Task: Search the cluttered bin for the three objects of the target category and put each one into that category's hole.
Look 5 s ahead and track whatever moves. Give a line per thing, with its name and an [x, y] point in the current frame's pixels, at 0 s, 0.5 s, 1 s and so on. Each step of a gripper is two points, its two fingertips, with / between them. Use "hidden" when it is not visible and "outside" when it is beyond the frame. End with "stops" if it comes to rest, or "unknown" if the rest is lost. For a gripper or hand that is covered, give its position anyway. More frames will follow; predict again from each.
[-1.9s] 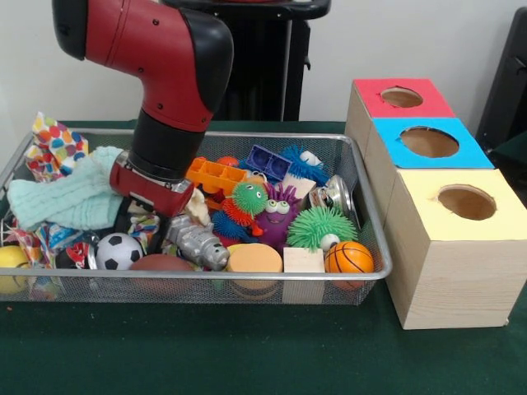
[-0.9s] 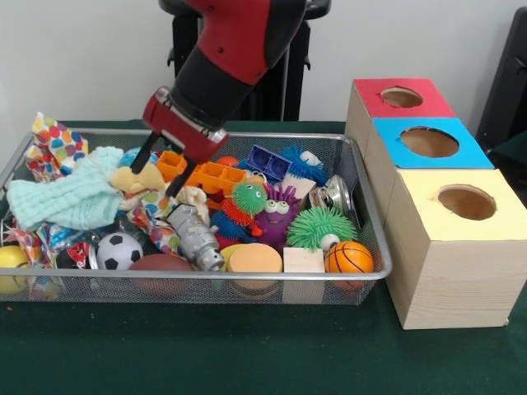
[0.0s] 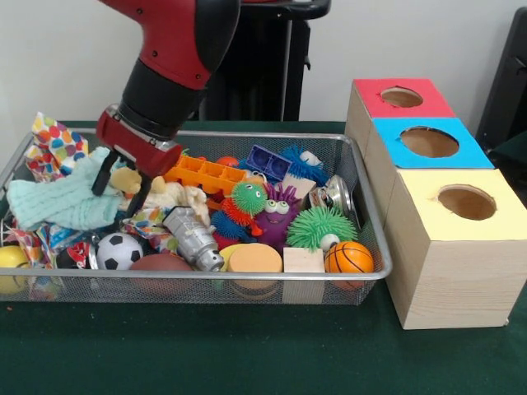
crumpled polka-dot paper: [153, 228] [162, 232] [170, 228] [168, 228] [160, 233] [160, 238] [161, 240] [162, 241] [163, 239] [163, 234] [161, 231]
gripper: [119, 211]/[94, 194] [152, 218]/[128, 203] [165, 203]/[141, 186] [164, 203]/[141, 185] [141, 215]/[118, 196] [139, 229]/[114, 211] [137, 232]/[112, 215] [139, 241]/[115, 224] [143, 239]/[120, 221] [150, 221]/[137, 210] [142, 215]/[142, 215]

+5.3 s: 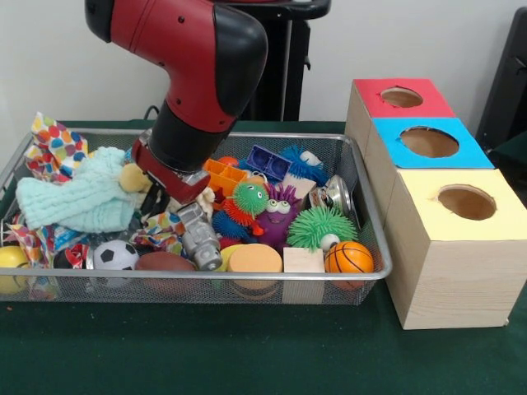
crumpled polka-dot paper: [161, 231] [179, 225] [176, 225] [170, 226] stops
cream cloth with plush duck: [161, 193] [166, 180] [168, 181] [167, 186] stops
silver toy robot: [198, 237] [210, 236] stops
gripper: [143, 216]/[143, 216] [173, 198]/[173, 198] [237, 176]/[237, 176] [285, 188]/[285, 188] [317, 182]/[317, 182] [311, 134]/[307, 132] [282, 126]/[255, 108] [221, 116]/[192, 96] [161, 143]/[132, 123] [130, 181]/[102, 162] [117, 211]/[89, 194]

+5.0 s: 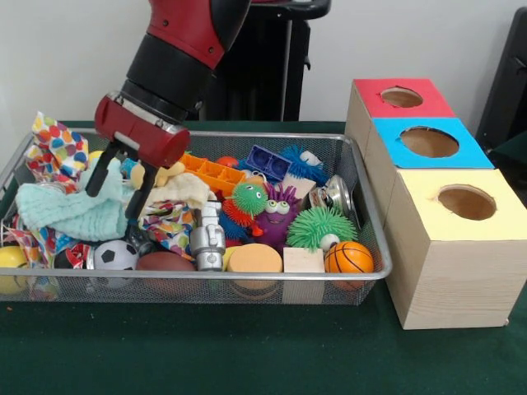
crumpled polka-dot paper: [170, 226] [170, 226] [178, 229] [181, 233] [181, 230] [178, 225] [172, 221] [165, 226] [164, 225] [172, 212] [175, 204]
cream cloth with plush duck: [167, 186] [167, 188] [165, 195] [165, 193] [165, 192] [166, 190] [166, 195] [163, 204] [164, 202] [169, 187] [172, 182]
long orange building block: [204, 171] [204, 173] [205, 174] [205, 174] [205, 174] [205, 174] [205, 176] [204, 179] [204, 176] [206, 163] [207, 155]
blue globe ball: [139, 168] [139, 168] [139, 168] [139, 168] [139, 168] [139, 168] [139, 169] [136, 171] [132, 167] [127, 154] [126, 153]
gripper: [117, 211]/[89, 194] [148, 242]/[121, 227] [190, 257]/[163, 245] [196, 260]/[170, 248] [194, 252]/[168, 240] [179, 228]/[154, 215] [163, 222]/[140, 209] [165, 245]/[142, 233] [153, 250]/[132, 238] [160, 216]/[152, 208] [158, 196]/[158, 196]

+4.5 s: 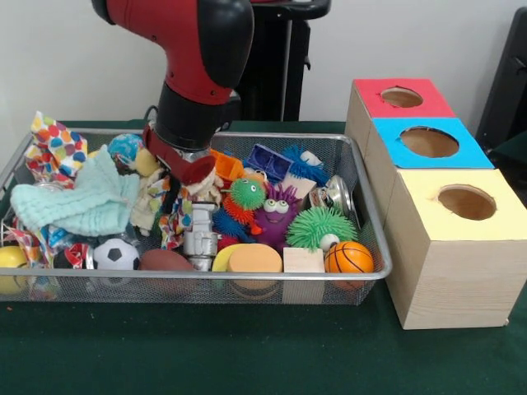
crumpled polka-dot paper: [173, 211] [175, 203] [217, 174] [254, 157] [282, 153] [299, 174] [315, 194] [328, 195] [334, 183] [343, 168] [343, 168]
cream cloth with plush duck: [170, 186] [173, 181] [171, 173] [174, 176] [178, 179] [180, 183] [183, 187] stops
green spiky ball: [163, 222] [166, 217] [189, 198] [215, 177] [236, 169] [247, 173] [263, 177] [274, 176] [275, 172] [280, 174] [280, 174]
blue globe ball: [127, 152] [126, 153] [130, 157] [132, 159] [133, 160] [135, 160] stops
gripper: [161, 213]/[152, 205] [158, 196]/[158, 196] [189, 175]/[189, 175] [229, 152]/[229, 152] [256, 146]/[256, 146] [274, 166]/[274, 166] [292, 206]/[292, 206] [307, 217]/[285, 206] [317, 183]/[295, 170] [331, 130]/[308, 116] [313, 138]/[290, 123]

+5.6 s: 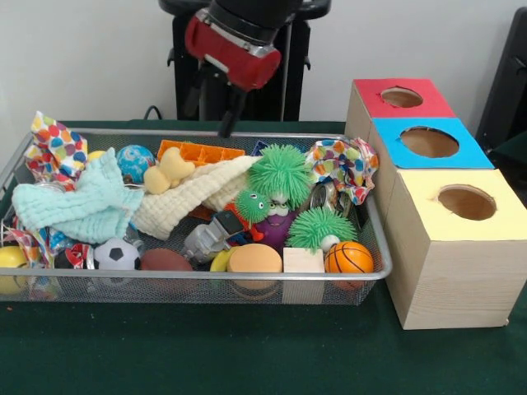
mint green cloth: [82, 202] [82, 202] [82, 202] [82, 202] [80, 204] [78, 207] [78, 208] [88, 204] [119, 185] [158, 176] [200, 192]
gripper: [210, 131]/[184, 113] [141, 147]/[115, 129] [126, 178]/[100, 160] [111, 194]/[88, 176] [116, 209]/[94, 192] [116, 220]/[95, 203] [99, 216]/[99, 216] [108, 213]/[108, 213] [149, 168]/[149, 168] [165, 146]/[165, 146] [193, 166]/[193, 166]

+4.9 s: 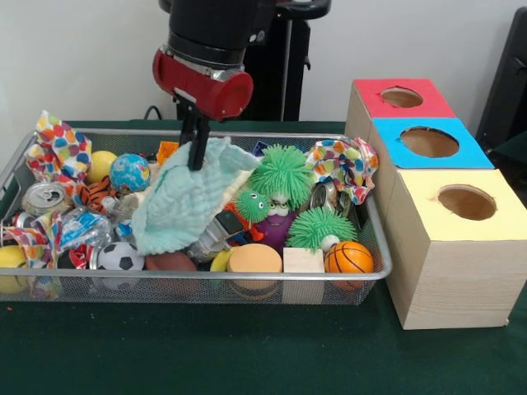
mint green cloth: [189, 194] [224, 188] [324, 160] [336, 160] [319, 170] [309, 177] [307, 174] stops
gripper: [181, 161]/[181, 161] [233, 159]/[233, 159] [333, 122]/[333, 122] [357, 121]/[357, 121] [307, 140]/[307, 140] [293, 160]/[269, 145] [285, 145]/[262, 128] [248, 119]/[226, 101] [214, 123]/[190, 105] [191, 162]/[165, 145] [147, 182]/[124, 164]

